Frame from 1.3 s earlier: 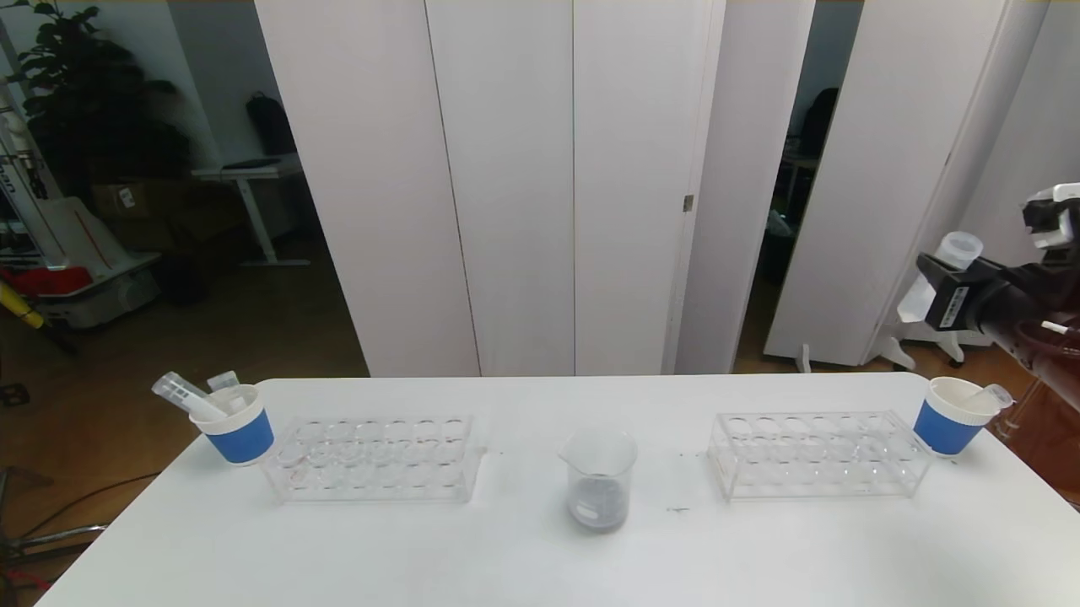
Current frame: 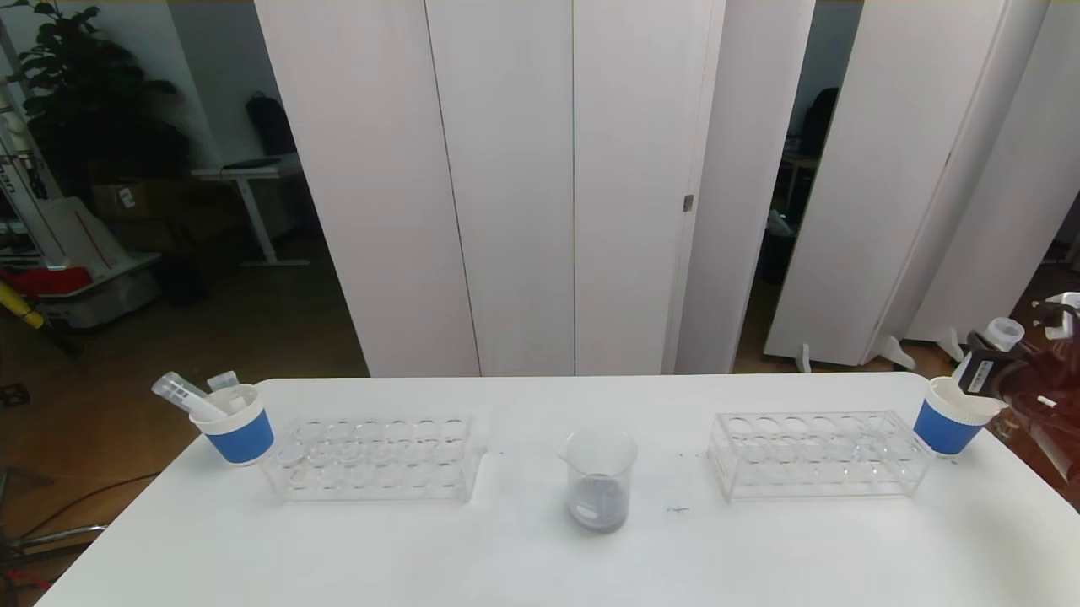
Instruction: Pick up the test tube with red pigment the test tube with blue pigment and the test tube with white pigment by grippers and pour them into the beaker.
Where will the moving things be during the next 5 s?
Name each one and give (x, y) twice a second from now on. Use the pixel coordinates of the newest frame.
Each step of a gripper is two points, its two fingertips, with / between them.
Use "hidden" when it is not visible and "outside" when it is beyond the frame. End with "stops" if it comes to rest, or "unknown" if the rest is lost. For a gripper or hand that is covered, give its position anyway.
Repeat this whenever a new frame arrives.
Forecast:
clear plastic test tube: (982, 359) (971, 375) (960, 390) (951, 404) stops
robot's right gripper: (972, 346)/(1001, 349) (983, 386)/(1011, 390) (980, 390)/(1008, 394) (953, 387)/(1041, 401) (975, 361)/(1065, 374) (1009, 323)/outside (1053, 292)/outside outside outside outside outside

